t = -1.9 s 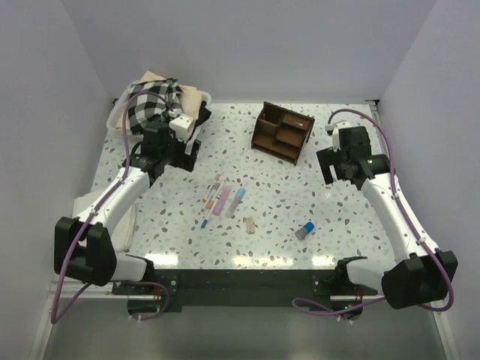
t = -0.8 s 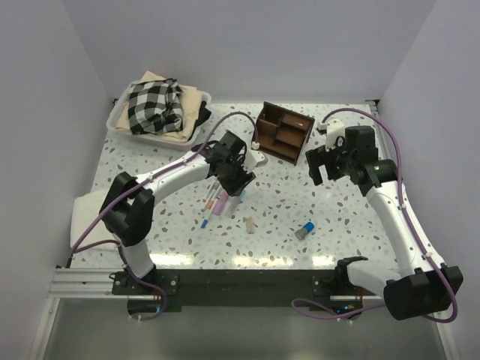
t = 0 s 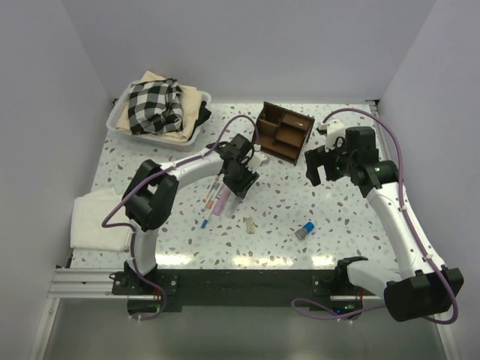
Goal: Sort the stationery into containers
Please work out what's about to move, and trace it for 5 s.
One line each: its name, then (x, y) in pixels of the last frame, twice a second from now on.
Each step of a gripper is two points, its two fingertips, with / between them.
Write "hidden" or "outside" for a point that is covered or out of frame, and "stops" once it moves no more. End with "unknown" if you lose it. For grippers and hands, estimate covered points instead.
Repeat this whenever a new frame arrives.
light blue highlighter: (235, 202) (235, 200) (251, 132) (264, 86) (270, 91) (275, 113) (275, 118) stops
white pen with blue cap: (209, 214) (191, 203) stops
white pen with grey cap: (211, 195) (201, 190) (201, 190) (201, 190) (201, 190) (201, 190) (201, 190) (201, 190) (201, 190) (201, 190) hidden
robot's left gripper: (237, 191)/(244, 197) (241, 193)/(244, 196) (259, 139)/(262, 143) (267, 81)/(270, 85) (271, 81)/(275, 85) (274, 91)/(281, 99) (254, 90)/(267, 104) (218, 170)/(226, 181) (171, 156)/(187, 166) (112, 118)/(143, 122) (98, 147)/(127, 143)
robot's right gripper: (307, 174)/(332, 163) (307, 175)/(331, 164) (308, 170)/(332, 159) (312, 153)/(337, 143) (314, 144)/(340, 134) (314, 146)/(340, 135) (311, 149)/(336, 138) (303, 158)/(327, 148) (274, 173)/(283, 148) (225, 188)/(220, 164) (216, 201)/(206, 185)

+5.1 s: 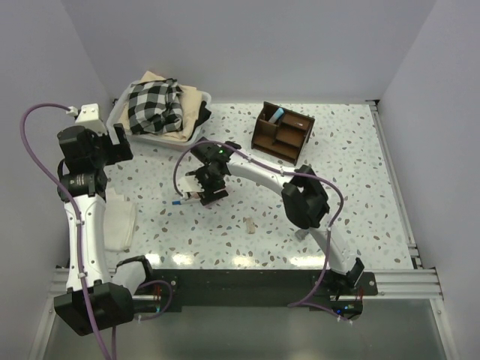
pink highlighter: (217, 197) (217, 197) (220, 198) (242, 142) (274, 99) (272, 107) (270, 111) (271, 115) stops
robot's left gripper: (98, 148)/(128, 143) (99, 147)/(129, 143) (102, 146)/(131, 143) (129, 143)/(151, 145) (143, 137)/(161, 146) (150, 130)/(168, 142) (145, 122)/(165, 134) (140, 112)/(162, 126) (195, 146)/(202, 168) (196, 192)/(196, 204) (135, 160)/(149, 171)
robot's right gripper: (214, 200)/(204, 184) (213, 207)/(206, 196) (211, 202)/(210, 201) (224, 149)/(225, 145) (268, 80)/(273, 78) (270, 84)/(275, 84) (267, 90)/(271, 89) (262, 102)/(275, 99) (272, 94)/(292, 86) (275, 134)/(295, 121) (242, 174)/(246, 154)

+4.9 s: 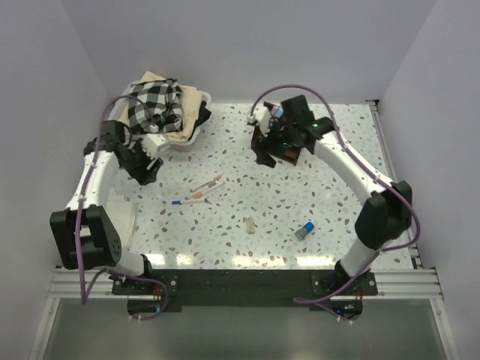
white pen with blue cap: (190, 201) (190, 201) (190, 201) (190, 201) (190, 201) hidden hidden (245, 95) (253, 87) (265, 96) (266, 104)
robot's left gripper: (147, 168)/(157, 180) (111, 149)/(136, 149) (95, 150)/(122, 145) (82, 147)/(113, 142) (82, 147)/(113, 142) (83, 147)/(114, 142) (89, 141)/(119, 139) (140, 123)/(161, 131) (152, 114)/(170, 124) (175, 102)/(190, 116) (177, 100)/(193, 116)
robot's right gripper: (256, 162)/(264, 143) (207, 210)/(204, 190) (187, 201)/(187, 182) (176, 199)/(177, 182) (178, 209)/(178, 193) (176, 208)/(175, 203) (185, 203)/(185, 201) (214, 101)/(215, 99) (239, 75)/(241, 74) (259, 79)/(261, 78) (259, 87)/(261, 86)

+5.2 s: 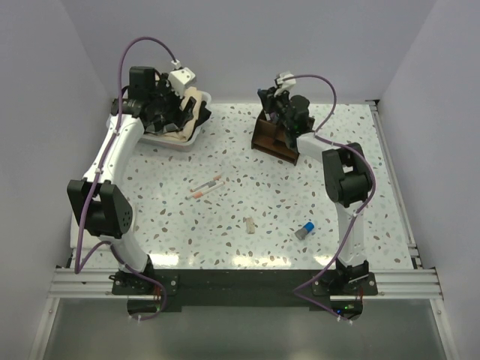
white pen with blue cap: (265, 107) (266, 117) (266, 120) (266, 120) (266, 120) (266, 120) (266, 120) (266, 120) (266, 120) (266, 120) hidden
white pen with orange cap: (209, 191) (209, 191) (209, 191) (209, 191) (209, 191) (209, 191) (209, 191) (209, 191) hidden hidden (220, 156)
robot's left gripper: (177, 101)/(193, 116) (180, 102)/(196, 117) (220, 139)/(226, 154) (210, 176)/(214, 187) (174, 158)/(183, 169) (128, 142)/(145, 144) (128, 145)/(145, 148) (129, 147)/(146, 149) (129, 145)/(147, 148) (131, 145)/(148, 148) (142, 133)/(158, 142)
robot's right gripper: (259, 92)/(261, 91) (260, 100)/(269, 96) (274, 82)/(293, 74) (278, 147)/(294, 137) (247, 175)/(248, 158) (209, 202)/(205, 187) (201, 195)/(199, 189) (204, 200)/(201, 192) (202, 200)/(199, 191) (203, 200)/(202, 199) (211, 139)/(211, 138)

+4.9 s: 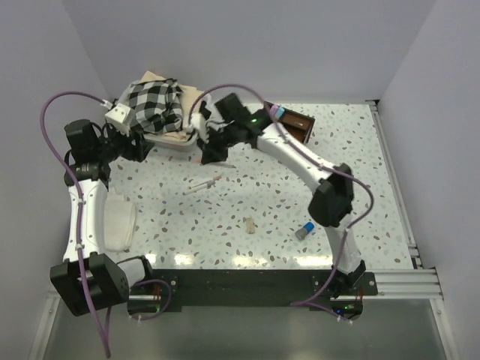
white pen with orange cap: (217, 164) (247, 100) (267, 83) (266, 103) (267, 109) (267, 114) stops
robot's left gripper: (139, 135)/(154, 142) (176, 120)/(187, 132) (201, 113)/(210, 127) (209, 114)/(218, 128) (209, 115)/(218, 130) (201, 141)/(209, 156) (199, 183)/(202, 194) (199, 186)/(203, 197) (203, 182)/(205, 189) (207, 188)/(208, 191) (212, 191)/(213, 193)
robot's right gripper: (203, 161)/(203, 160) (241, 89)/(241, 88) (259, 73)/(260, 72) (262, 92)/(262, 92) (257, 105)/(266, 100) (261, 104)/(273, 92) (260, 140)/(268, 128) (262, 150)/(271, 137) (262, 153)/(271, 140) (262, 156)/(271, 144) (264, 156)/(272, 146)

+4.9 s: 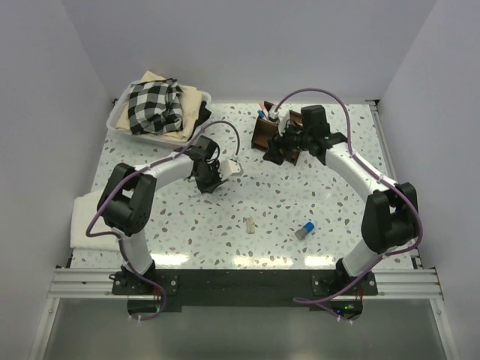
white pen with grey cap: hidden (229, 160) (258, 114) (274, 102) (277, 109) (277, 112) hidden hidden (269, 113) stops
robot's left gripper: (212, 190)/(212, 192) (238, 133)/(238, 136) (263, 111)/(264, 113) (278, 95)/(279, 97) (282, 103)/(282, 105) (274, 105)/(279, 117) (191, 63)/(210, 86) (211, 159)/(217, 181) (226, 168)/(227, 182) (211, 163)/(212, 176) (208, 169)/(208, 179)
robot's right gripper: (264, 157)/(271, 146) (281, 125)/(295, 116) (290, 122)/(307, 117) (292, 122)/(310, 116) (295, 120)/(312, 115) (292, 118)/(309, 113) (257, 133)/(268, 120) (238, 131)/(251, 121) (283, 107)/(299, 100) (281, 116)/(295, 107) (281, 118)/(295, 110)

